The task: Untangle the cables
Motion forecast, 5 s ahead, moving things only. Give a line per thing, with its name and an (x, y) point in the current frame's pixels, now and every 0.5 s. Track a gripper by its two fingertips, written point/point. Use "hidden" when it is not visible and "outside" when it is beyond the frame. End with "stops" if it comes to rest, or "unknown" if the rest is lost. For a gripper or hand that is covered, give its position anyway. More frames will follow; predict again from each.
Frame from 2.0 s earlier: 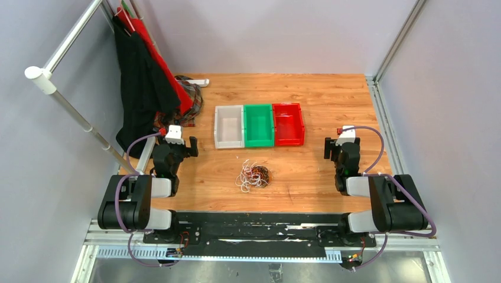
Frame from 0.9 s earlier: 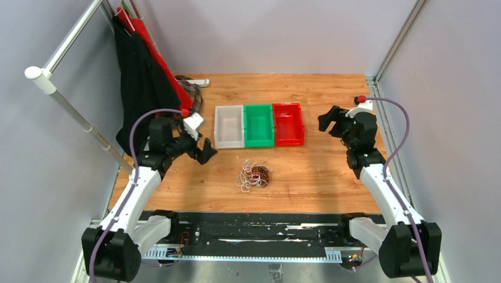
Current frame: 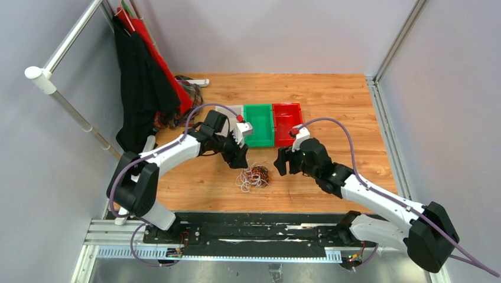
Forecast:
white cable: (249, 176) (249, 176) (248, 175) (248, 175) (247, 174) (244, 172) (233, 174) (233, 179) (228, 172) (235, 168) (240, 154)
white cable: (251, 176) (251, 176) (251, 176) (251, 175) (250, 175) (246, 173) (236, 175) (236, 180) (231, 173) (238, 173) (250, 172)
white cable: (254, 177) (254, 177) (254, 177) (254, 176) (252, 175) (249, 174) (238, 174) (237, 180) (234, 174) (240, 175) (252, 175)
orange cable: (258, 176) (258, 176) (258, 174) (258, 174) (257, 173) (253, 170) (241, 171) (239, 177) (237, 172) (239, 174) (251, 177)
black cable: (261, 175) (261, 175) (261, 174) (261, 174) (260, 173) (256, 170) (243, 170) (241, 175) (240, 171) (241, 174) (252, 177)
robot's left gripper: (242, 156)/(248, 166) (247, 159)/(247, 159) (241, 160)/(245, 166) (244, 157)/(249, 163) (248, 157)/(250, 159) (248, 158)/(248, 158) (241, 161)/(241, 161) (239, 165)/(239, 165) (241, 159)/(241, 159) (243, 146)/(243, 146) (238, 127)/(238, 127)
robot's right gripper: (275, 163)/(290, 156) (268, 162)/(282, 154) (260, 167)/(275, 158) (262, 168)/(276, 159) (261, 169)/(275, 160) (259, 168)/(272, 159) (244, 167)/(258, 157) (235, 163)/(249, 155) (229, 156)/(243, 149) (229, 158)/(242, 151) (246, 169)/(258, 164)

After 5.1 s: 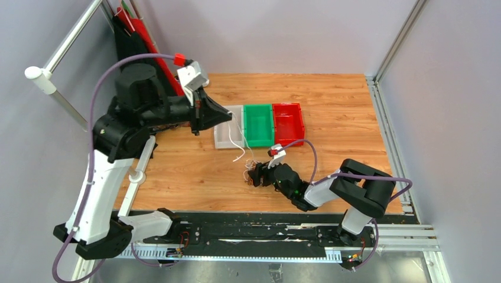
white cable: (240, 148) (230, 111) (222, 99) (208, 121) (220, 128) (231, 134) (261, 123) (284, 114) (290, 107) (289, 96) (288, 112)
robot's left gripper: (232, 116)/(232, 116) (198, 61)/(198, 61) (162, 24)/(162, 24) (208, 81)/(208, 81) (209, 90)/(209, 90) (212, 94)/(212, 94) (254, 105)/(254, 106) (271, 98)/(281, 116) (249, 113)/(259, 134) (226, 125)/(238, 144) (222, 131)/(235, 151)
robot's right gripper: (248, 171)/(260, 166) (250, 175)/(263, 170) (251, 173)/(266, 166) (240, 152)/(255, 136) (227, 142)/(234, 133) (233, 127)/(234, 126) (274, 97)/(275, 96) (300, 80)/(300, 80) (303, 68)/(303, 68) (302, 57)/(302, 58) (294, 78)/(294, 78)

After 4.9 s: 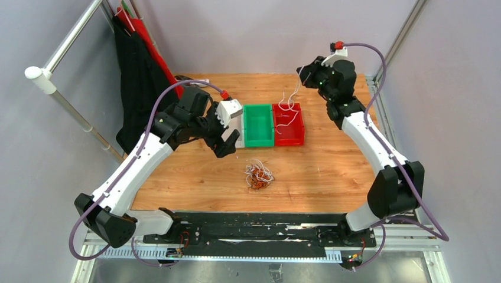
white cable: (289, 108) (287, 120) stops
robot's right gripper: (298, 69)/(298, 69) (288, 99)/(288, 99) (285, 105)/(295, 103) (280, 111)/(286, 111) (286, 124)/(286, 124) (277, 111)/(283, 109) (278, 115)/(278, 115) (285, 122)/(285, 122) (272, 95)/(283, 94) (269, 101)/(273, 101) (273, 102)/(273, 102)

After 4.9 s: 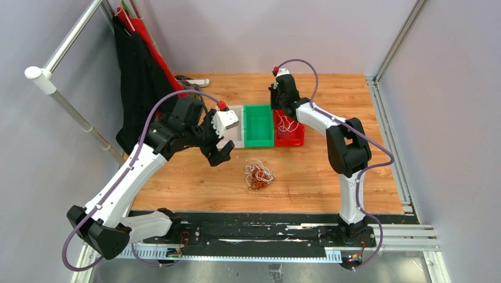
white cable: (258, 173) (258, 173) (258, 173) (258, 172) (258, 172) (258, 170) (255, 163) (249, 162) (242, 160) (236, 153) (209, 118)
white cable: (260, 175) (260, 175) (260, 175) (260, 175) (260, 175) (260, 175) (259, 176) (254, 174) (246, 171) (240, 167) hidden
orange cable: (258, 179) (258, 179) (258, 179) (258, 179) (258, 179) (258, 179) (257, 178) (253, 177) (244, 173) (237, 170) (243, 176)
black cable: (259, 178) (259, 178) (259, 178) (259, 178) (259, 178) (259, 178) (258, 177) (253, 176) (245, 173) (238, 170) (244, 175)
robot's left gripper: (219, 136)/(230, 158) (219, 137)/(230, 158) (224, 142)/(234, 162) (242, 148)/(249, 164) (255, 154)/(257, 162) (255, 156)/(255, 156) (246, 142)/(246, 142) (240, 134)/(240, 134) (238, 132)/(238, 132) (235, 120)/(235, 120) (209, 85)/(209, 85)
robot's right gripper: (272, 102)/(272, 102) (279, 110)/(280, 110) (273, 114)/(283, 112) (284, 120)/(295, 118) (286, 137)/(294, 135) (281, 139)/(287, 137) (259, 146)/(271, 136) (249, 144)/(259, 133) (233, 147)/(240, 140) (231, 155)/(237, 150) (247, 172)/(252, 169)

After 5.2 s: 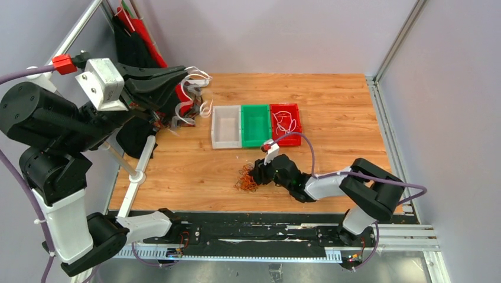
white cable: (192, 96) (237, 135) (224, 128) (229, 136) (238, 140) (271, 121) (287, 114) (282, 123) (282, 126) stops
robot's left gripper: (190, 67)/(190, 67) (216, 91)/(216, 91) (218, 95)/(218, 95) (220, 100)/(220, 100) (227, 104)/(227, 104) (269, 82)/(269, 82) (289, 76)/(289, 76) (283, 80)/(283, 80) (281, 95)/(281, 95) (287, 111)/(287, 111) (283, 117)/(285, 120)
robot's right gripper: (249, 172)/(256, 168) (252, 137)/(266, 127) (243, 136)/(259, 122) (220, 142)/(227, 130) (232, 125)/(232, 125) (287, 101)/(287, 101) (297, 102)/(297, 102) (288, 111)/(300, 112) (301, 116)/(311, 120) (310, 115)/(320, 119) (309, 117)/(319, 120)

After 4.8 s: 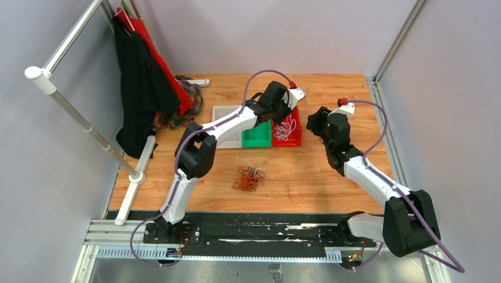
white cable: (254, 170) (254, 170) (254, 170) (254, 170) (254, 170) (253, 172) (249, 168) (244, 155) (238, 142) (255, 119) (261, 119)
orange cable: (248, 180) (248, 180) (248, 180) (248, 180) (248, 180) (247, 180) (245, 180) (242, 189) (240, 198) stops
black cable: (249, 178) (249, 178) (249, 178) (249, 178) (249, 178) (248, 178) (246, 179) (245, 189) (243, 198) stops
robot's left gripper: (286, 117)/(286, 117) (275, 103)/(285, 117) (246, 135)/(253, 153) (254, 162)/(260, 171) (257, 166)/(261, 170) (257, 171)/(257, 171) (255, 157)/(255, 157) (251, 145)/(251, 145) (249, 113)/(249, 113) (245, 91)/(245, 91) (266, 89)/(266, 89)
robot's right gripper: (310, 116)/(320, 120) (306, 117)/(317, 121) (286, 126)/(300, 126) (282, 145)/(294, 143) (286, 143)/(296, 142) (287, 143)/(296, 142) (267, 149)/(278, 143) (240, 162)/(248, 152) (232, 164)/(237, 157) (238, 156)/(247, 148) (283, 127)/(298, 127)

